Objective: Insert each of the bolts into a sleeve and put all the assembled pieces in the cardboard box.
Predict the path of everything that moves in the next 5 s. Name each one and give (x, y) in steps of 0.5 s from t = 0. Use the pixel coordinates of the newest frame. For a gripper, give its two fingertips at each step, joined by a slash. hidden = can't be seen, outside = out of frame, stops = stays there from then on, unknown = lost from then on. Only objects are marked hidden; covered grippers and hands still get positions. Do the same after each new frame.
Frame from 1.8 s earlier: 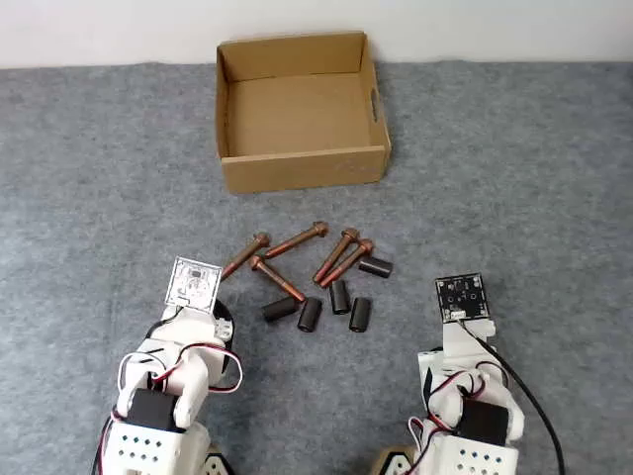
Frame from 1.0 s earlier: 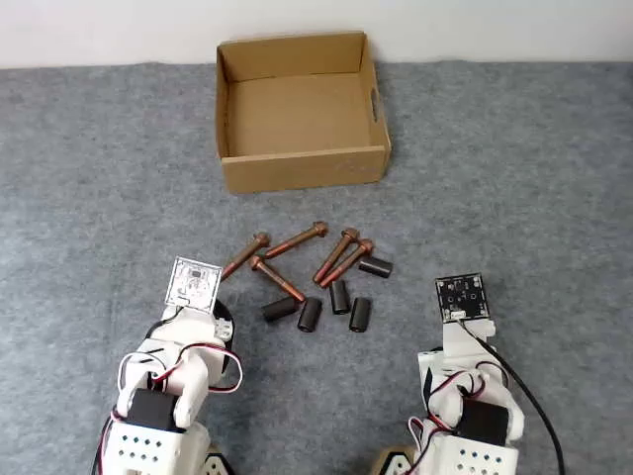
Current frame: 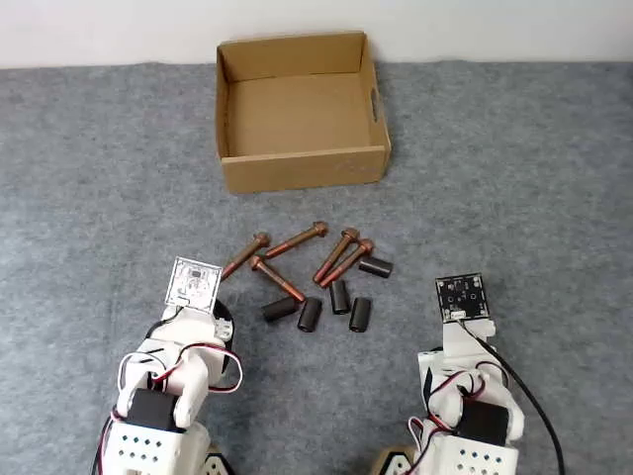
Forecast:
right gripper: (442, 348)/(450, 347) (442, 348)/(450, 347) (437, 334)/(445, 333) (432, 319)/(440, 318) (403, 314)/(417, 312) (365, 311)/(389, 306) (350, 309)/(377, 305) (347, 312)/(373, 311) (351, 312)/(375, 311) (368, 307)/(389, 305) (419, 296)/(440, 301)

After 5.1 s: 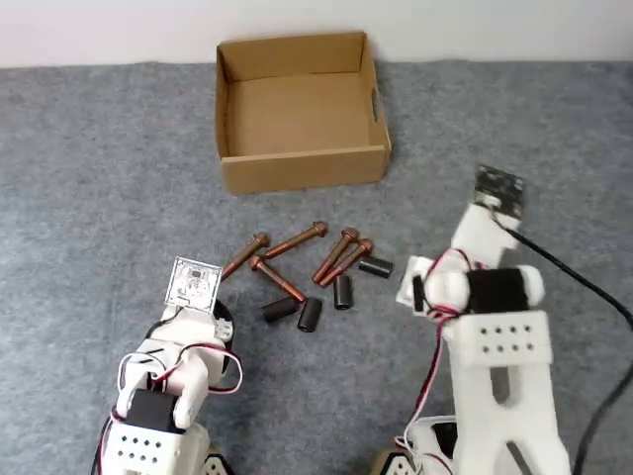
black sleeve: hidden hidden hidden (455, 331) (455, 331) (455, 331) (455, 332) (443, 330) (399, 327) (344, 322) (303, 320)
copper bolt: (242, 257) (242, 257) (242, 257) (242, 257) (242, 257) (242, 257) (242, 257) (227, 268) (215, 312) (217, 265) (246, 271)
left gripper: (206, 303)/(213, 304) (223, 311)/(231, 314) (188, 269)/(201, 271) (211, 253)/(241, 265) (225, 239)/(252, 255) (234, 241)/(257, 255) (242, 242)/(258, 253) (228, 247)/(244, 256) (212, 286)/(229, 289) (198, 250)/(219, 246) (220, 256)/(246, 251)
right gripper: (433, 300)/(454, 306) (451, 328)/(470, 338) (441, 334)/(461, 344) (442, 324)/(464, 335) (442, 324)/(464, 336) (442, 324)/(464, 336) (442, 325)/(464, 336) (430, 325)/(453, 334) (386, 326)/(410, 329) (332, 325)/(355, 316) (292, 329)/(314, 313)

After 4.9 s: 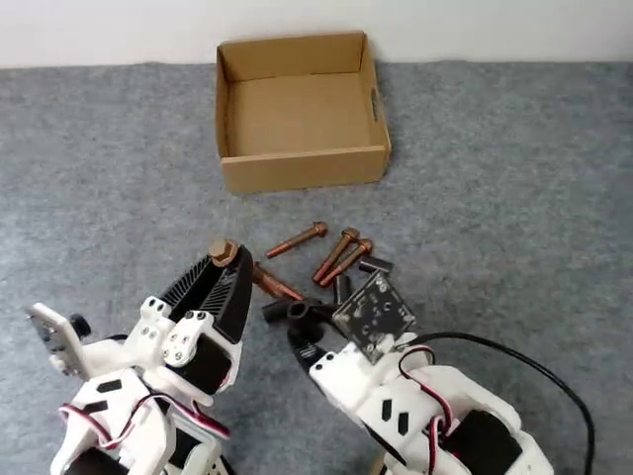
black sleeve: (304, 320) (299, 323) (299, 323) (298, 323) (314, 316) (343, 228) (338, 115) hidden hidden hidden hidden
copper bolt: (243, 269) (259, 277) (263, 291) (285, 311) (314, 312) (343, 224) (338, 112) hidden hidden hidden hidden
left gripper: (218, 254)/(243, 249) (231, 260)/(258, 257) (239, 275)/(263, 271) (241, 287)/(287, 301) (234, 297)/(295, 316) (177, 279)/(185, 278) (191, 298)/(200, 297) (185, 298)/(194, 296) (178, 297)/(187, 296) (172, 297)/(181, 295) (167, 298)/(176, 295)
right gripper: (293, 329)/(315, 313) (287, 332)/(310, 314) (287, 332)/(310, 314) (287, 332)/(309, 312) (302, 323)/(324, 303) (330, 226)/(355, 221) (326, 118)/(349, 115) (326, 124)/(348, 120) (325, 131)/(348, 126) (324, 138)/(347, 132) (322, 138)/(348, 131)

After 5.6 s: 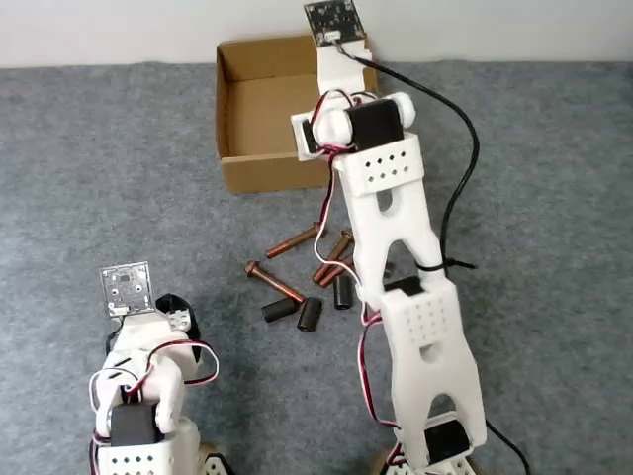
black sleeve: (375, 266) hidden hidden hidden hidden (393, 265) hidden (487, 324) (495, 328) (500, 331) (500, 331)
left gripper: (161, 299)/(170, 296) (161, 299)/(170, 296) (161, 299)/(170, 296) (161, 299)/(170, 296) (161, 299)/(170, 296) (159, 296)/(168, 293) (154, 289)/(166, 286) (166, 275)/(188, 276) (225, 245)/(245, 255) (279, 225)/(299, 245) (293, 226)/(309, 248)
right gripper: (318, 138)/(349, 130) (337, 193)/(360, 178) (356, 248)/(370, 226) (367, 282)/(376, 257) (368, 282)/(377, 260) (399, 279)/(411, 264) (455, 307)/(476, 315) (471, 316)/(496, 332) (479, 320)/(505, 338) (484, 323)/(510, 341) (484, 323)/(510, 341)

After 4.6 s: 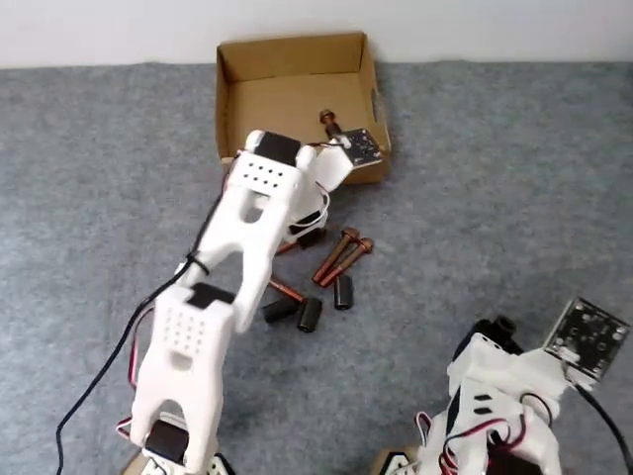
black sleeve: (500, 331) (500, 331) (498, 331) (480, 326) (428, 326) (368, 326) (318, 327) (314, 327) (313, 326) (318, 324) (323, 321)
copper bolt: (298, 239) hidden hidden hidden hidden hidden (262, 271) (279, 282) (294, 291) (307, 300) (320, 309)
left gripper: (288, 224)/(309, 246) (294, 227)/(310, 248) (305, 228)/(314, 240) (311, 242)/(322, 254) (290, 249)/(305, 256) (261, 254)/(282, 255) (242, 260)/(267, 256) (259, 269)/(284, 266) (267, 277)/(295, 277) (260, 283)/(297, 290) (253, 289)/(300, 304)
right gripper: (484, 323)/(510, 341) (484, 323)/(510, 341) (483, 323)/(509, 341) (464, 319)/(491, 333) (413, 323)/(440, 327) (354, 328)/(379, 321) (306, 333)/(330, 317) (301, 334)/(325, 317) (300, 333)/(325, 315) (306, 330)/(330, 312) (311, 327)/(336, 308)

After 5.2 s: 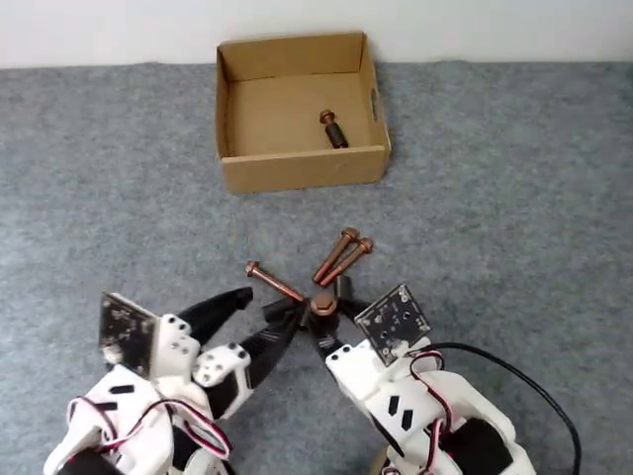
black sleeve: (325, 320) hidden hidden hidden hidden hidden hidden hidden (365, 149) stops
copper bolt: (325, 313) (367, 231) (393, 153) (365, 108) (359, 138) hidden hidden hidden (363, 141) stops
left gripper: (250, 292)/(301, 310) (213, 299)/(241, 307) (182, 305)/(191, 306) (174, 309)/(183, 310) (173, 309)/(182, 310) (167, 308)/(176, 309) (155, 307)/(164, 307) stops
right gripper: (314, 326)/(338, 307) (355, 240)/(379, 230) (381, 159)/(405, 156) (354, 115)/(377, 113) (350, 146)/(374, 143) (346, 142)/(376, 138) (343, 139)/(376, 134) (320, 210)/(351, 202) (319, 286)/(351, 275) (325, 295)/(352, 285) (328, 299)/(353, 291)

